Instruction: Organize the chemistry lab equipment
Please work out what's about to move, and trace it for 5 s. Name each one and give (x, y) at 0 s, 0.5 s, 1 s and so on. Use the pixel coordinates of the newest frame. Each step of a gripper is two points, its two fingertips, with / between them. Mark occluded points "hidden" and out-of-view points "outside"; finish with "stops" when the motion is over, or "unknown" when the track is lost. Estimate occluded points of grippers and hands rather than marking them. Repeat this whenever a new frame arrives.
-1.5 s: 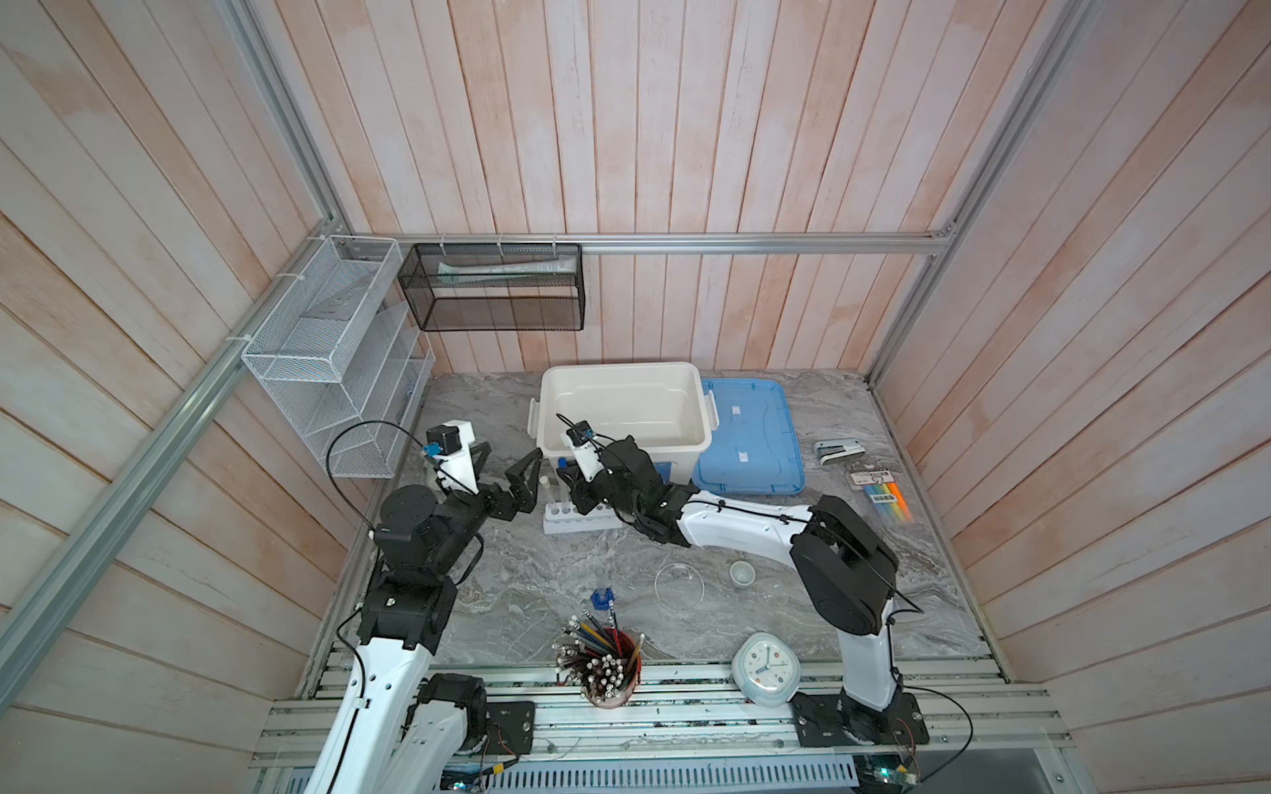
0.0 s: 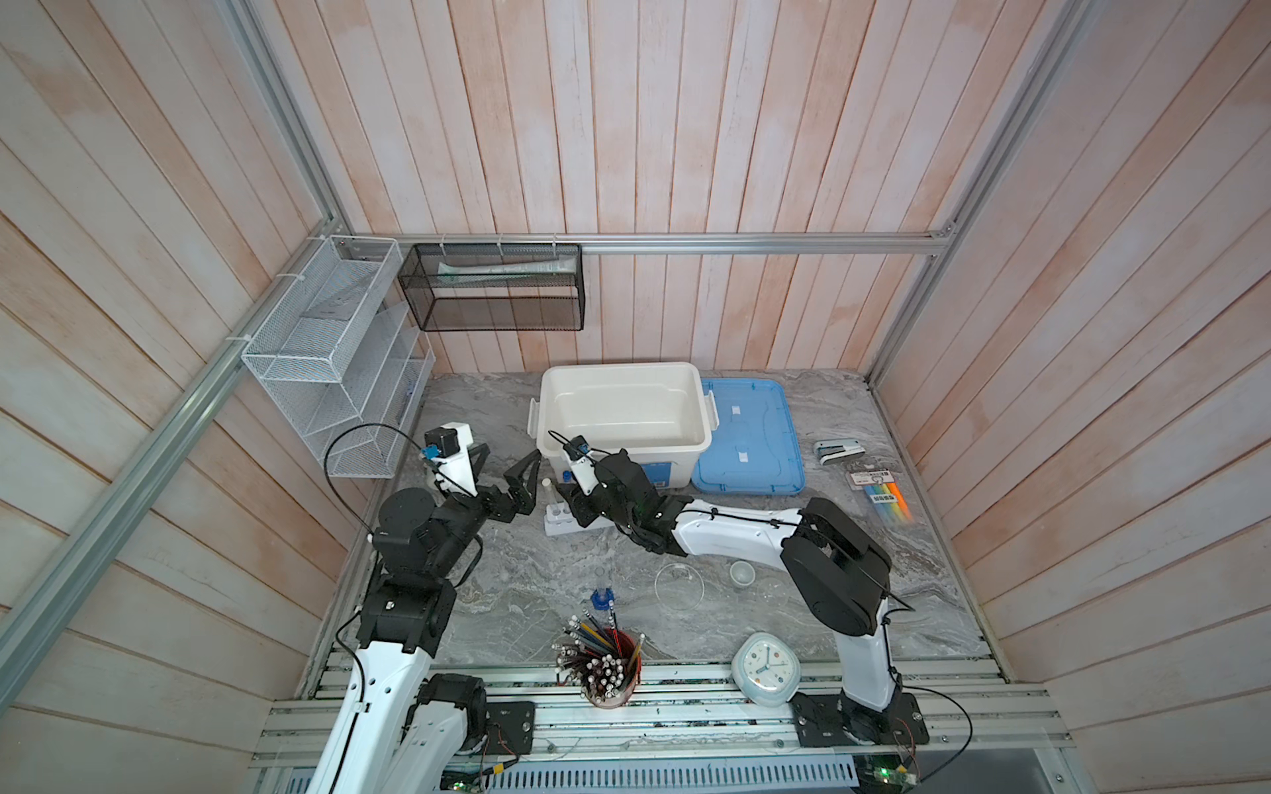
clear petri dish: (679, 586) (679, 586) (679, 586) (679, 586) (679, 586) (679, 586) (679, 586) (679, 586) (679, 586) (676, 579) (670, 513)
robot's left gripper: (488, 446)/(538, 453) (497, 447)/(546, 455) (535, 430)/(580, 447) stops
robot's right gripper: (556, 487)/(570, 475) (585, 456)/(601, 445) (655, 509)/(670, 498) (690, 556)/(705, 548) (703, 564)/(717, 558) (698, 572)/(711, 566) (693, 573)/(704, 568) (690, 570)/(695, 567) (691, 571)/(695, 569) (691, 567)/(692, 567) (681, 501)/(682, 501)

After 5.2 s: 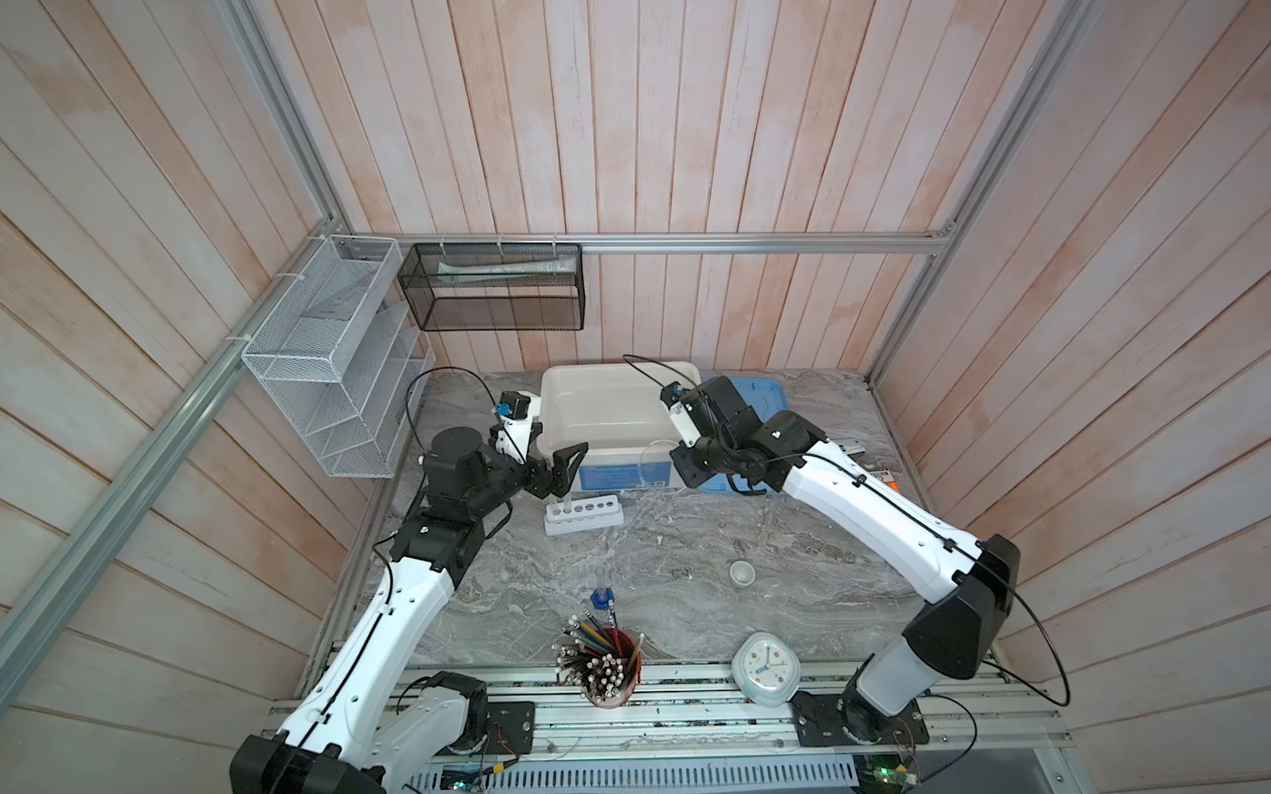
clear petri dish: (667, 474) (643, 422) (624, 408) (608, 426) (598, 437) (593, 440) (590, 443) hidden hidden hidden hidden
robot's left gripper: (543, 427)/(586, 447) (539, 426)/(582, 445) (532, 426)/(575, 442) (531, 426)/(574, 441) (530, 425)/(573, 440) (530, 426)/(573, 440) (531, 425)/(573, 440) (531, 426)/(573, 440) (531, 426)/(573, 441) (529, 427)/(572, 442) (533, 456)/(579, 485)
robot's right gripper: (683, 454)/(684, 454) (666, 394)/(667, 394) (638, 403)/(639, 402) (616, 416)/(616, 416) (597, 430)/(598, 430) (588, 429)/(589, 429) (587, 427)/(588, 426) (586, 425)/(588, 424) (582, 426)/(588, 421) (589, 411)/(598, 404) (647, 365)/(664, 355)

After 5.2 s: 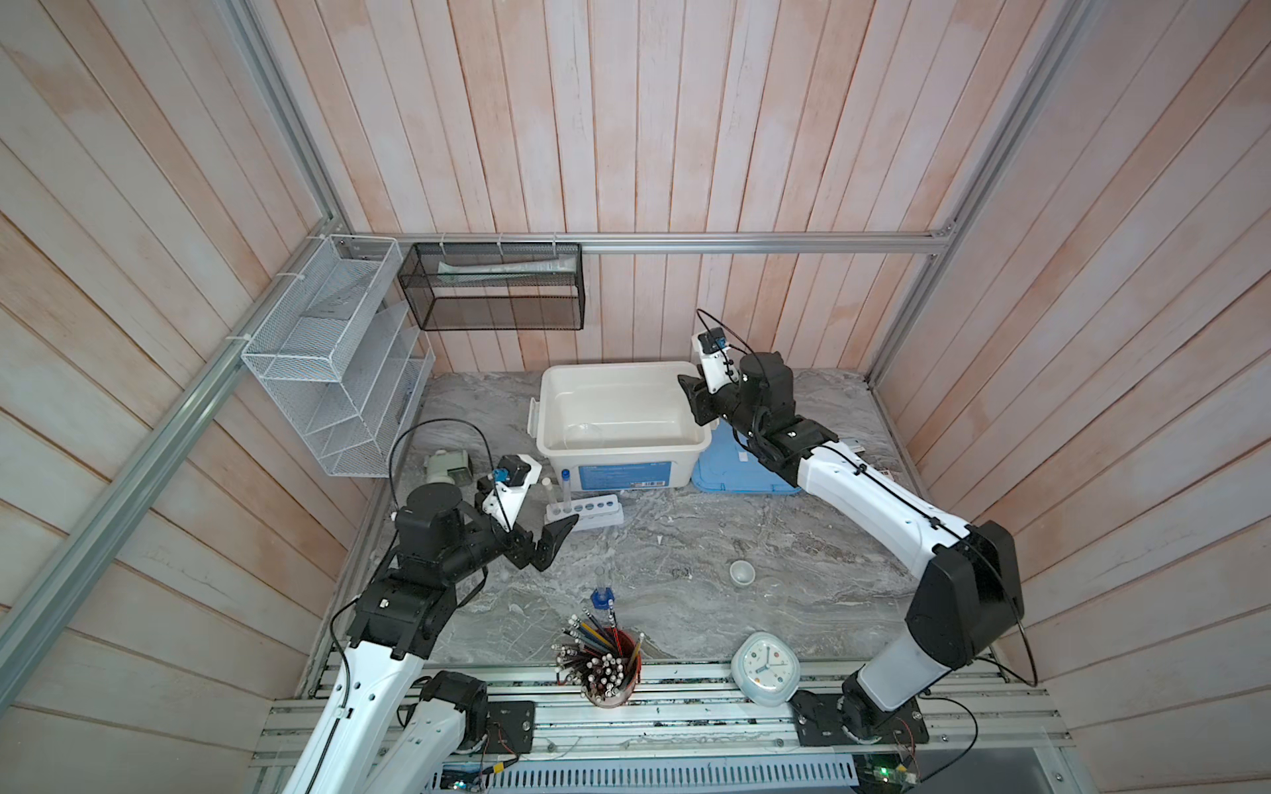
graduated cylinder with blue base: (602, 590) (602, 590) (602, 590) (602, 590) (602, 590) (600, 588) (596, 583) (602, 562) (638, 525) (673, 526) (680, 530)
robot's left gripper: (533, 483)/(577, 518) (558, 529)/(591, 568) (573, 543)/(601, 586) (587, 552)/(610, 592) (595, 556)/(613, 587) (598, 557)/(611, 578) (600, 558)/(606, 567) (602, 540)/(606, 547) (647, 506)/(651, 513) (687, 510)/(690, 517) (695, 503)/(700, 514)
robot's right gripper: (678, 378)/(696, 369) (695, 392)/(713, 385) (699, 392)/(717, 385) (706, 392)/(723, 387) (718, 397)/(733, 394) (723, 394)/(736, 392) (724, 394)/(736, 391) (724, 394)/(736, 392) (743, 399)/(756, 397) (765, 410)/(778, 408) (771, 412)/(784, 411)

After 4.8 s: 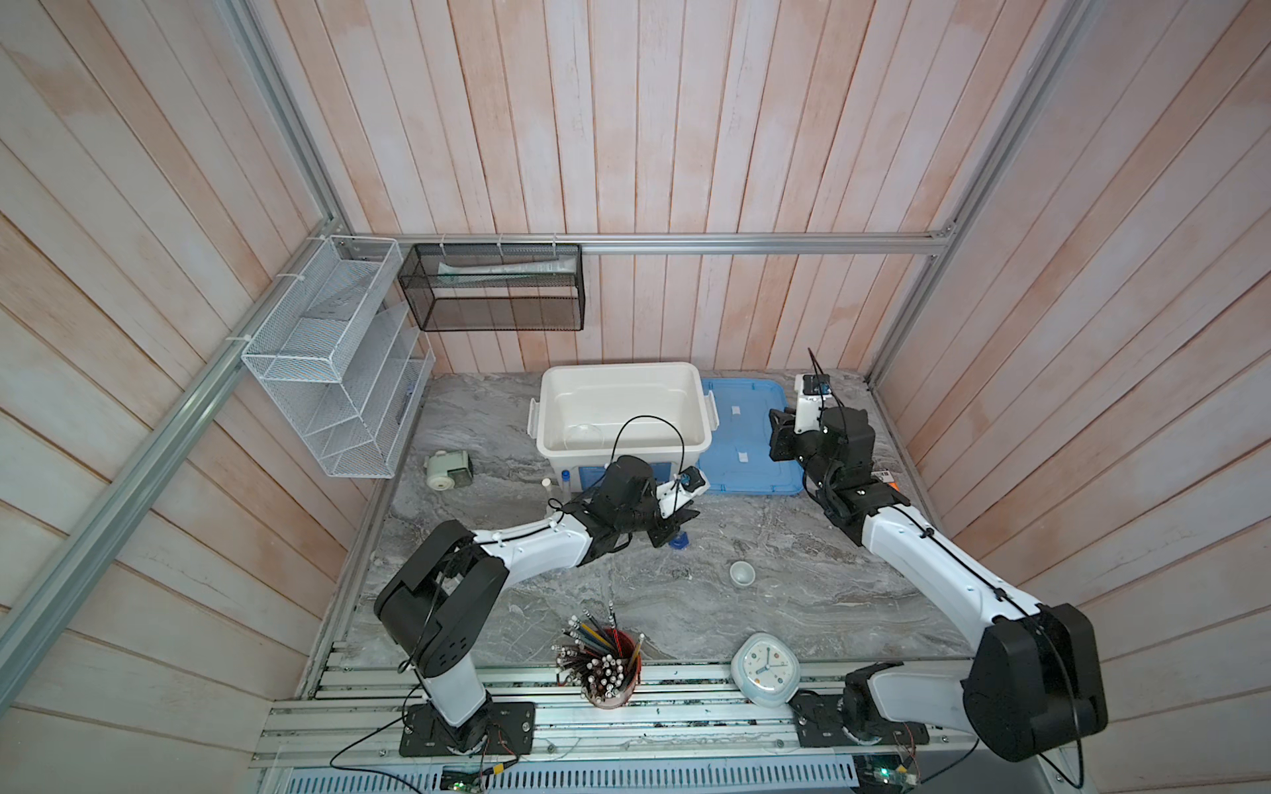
graduated cylinder with blue base: (679, 530) (680, 530) (681, 529) (677, 522) (685, 429) (659, 385) (664, 398) (672, 412) stops
robot's left gripper: (692, 504)/(698, 514) (693, 502)/(701, 517) (690, 505)/(694, 513) (688, 502)/(692, 508) (693, 407)/(697, 415) (666, 357)/(671, 361) (670, 370)/(674, 374) (679, 385)/(684, 389) (680, 396)/(684, 399) stops

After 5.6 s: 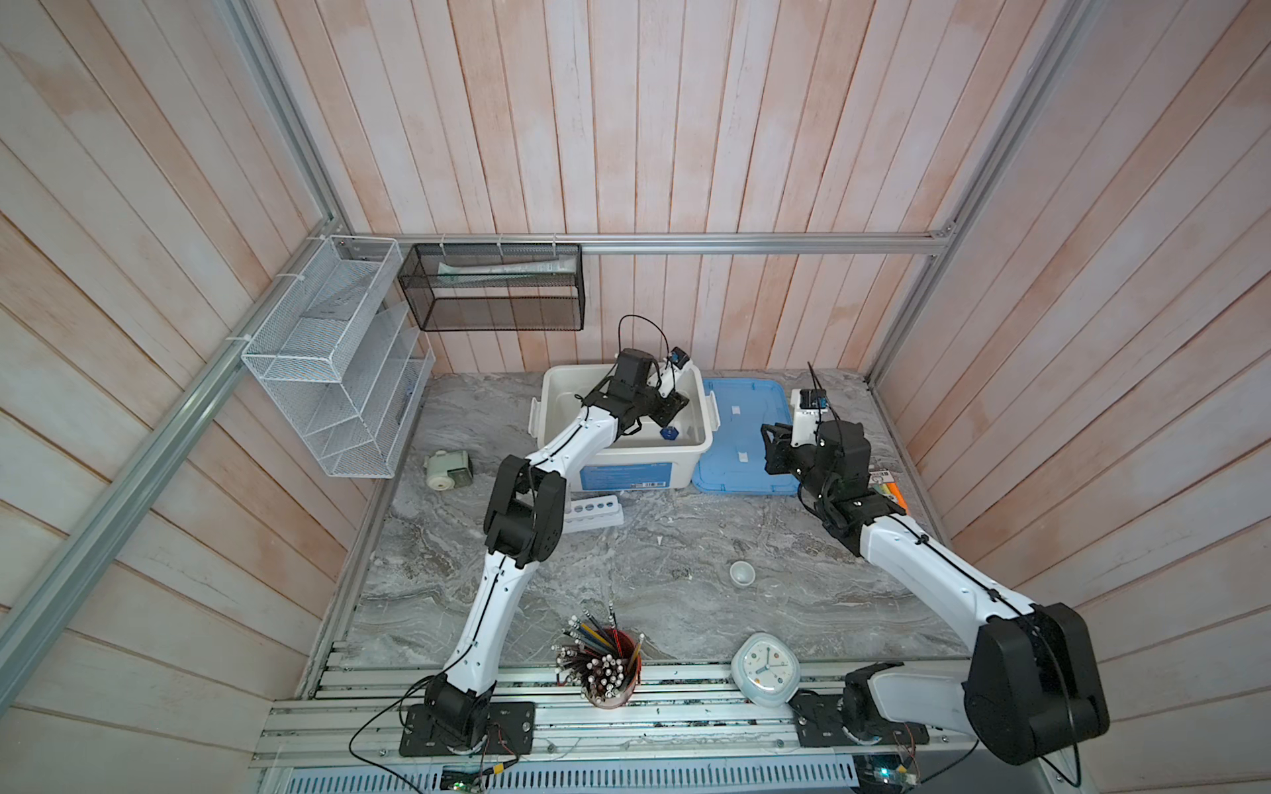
small clear beaker: (741, 574) (741, 574) (741, 574) (741, 574) (741, 574) (741, 572) (732, 543) (712, 475) (681, 417) (650, 425) (635, 435)
robot's left gripper: (675, 390)/(687, 401) (643, 375)/(658, 387) (554, 359)/(603, 384) (510, 399)/(564, 414) (510, 403)/(564, 417) (510, 404)/(563, 418) (511, 403)/(564, 418) (510, 403)/(563, 418) (514, 407)/(566, 424) stops
robot's right gripper: (763, 427)/(775, 426) (754, 431)/(768, 430) (745, 499)/(763, 497) (740, 548)/(759, 546) (745, 573)/(762, 571) (744, 569)/(755, 568) (746, 569)/(749, 569) (730, 509)/(732, 508) (684, 407)/(687, 406) (644, 420)/(646, 419) (636, 429)/(638, 428)

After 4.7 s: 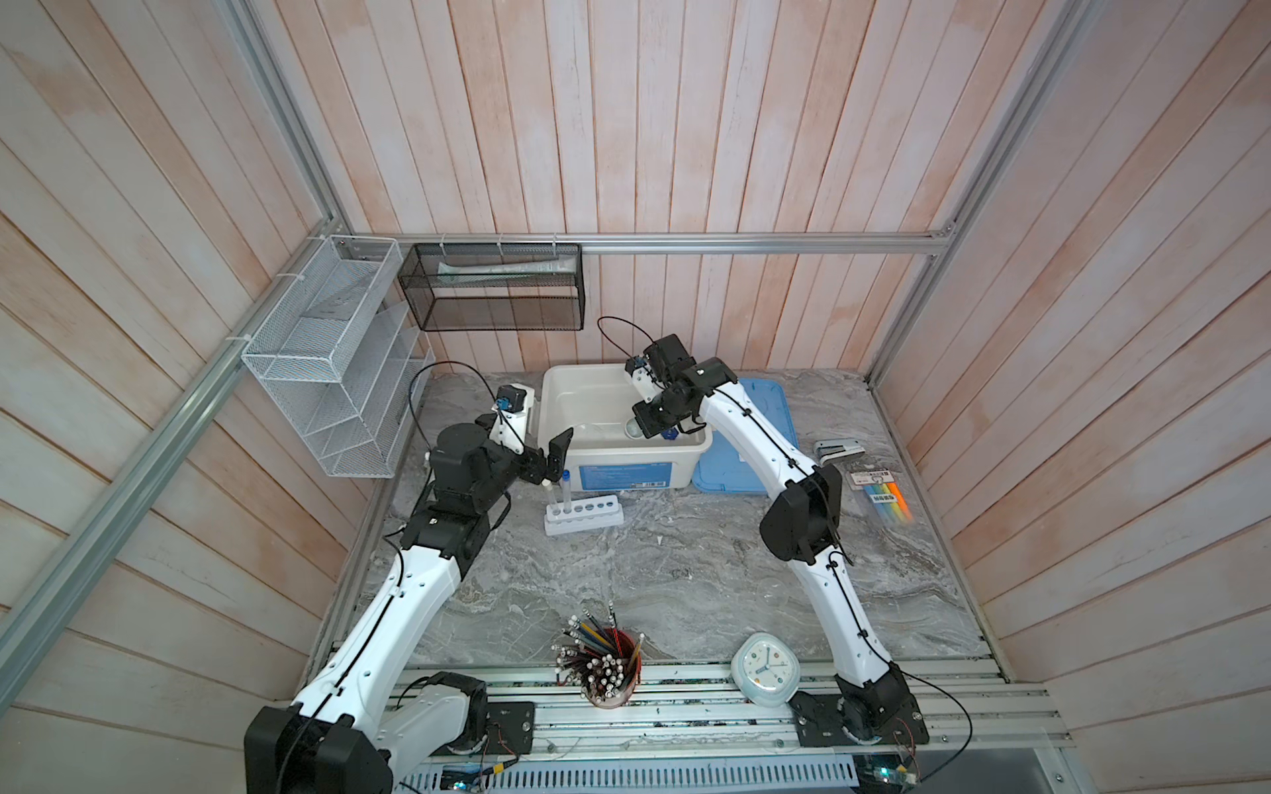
small clear beaker: (638, 429) (633, 439) (626, 445) (618, 445) (615, 445) (614, 445) hidden hidden hidden hidden hidden
robot's left gripper: (521, 413)/(571, 431) (521, 415)/(571, 433) (522, 416)/(572, 434) (523, 418)/(573, 435) (524, 418)/(573, 436) (526, 418)/(574, 436) (525, 417)/(574, 436) (523, 416)/(573, 435) (531, 395)/(582, 415) (587, 397)/(634, 426) (586, 398)/(633, 427)
robot's right gripper: (640, 426)/(641, 425) (634, 435)/(636, 434) (630, 445)/(631, 444) (622, 452)/(623, 451) (618, 452)/(620, 451) (613, 454)/(619, 450) (613, 447)/(624, 440) (620, 401)/(635, 392) (722, 469)/(741, 461) (792, 571)/(816, 576) (775, 591)/(796, 597)

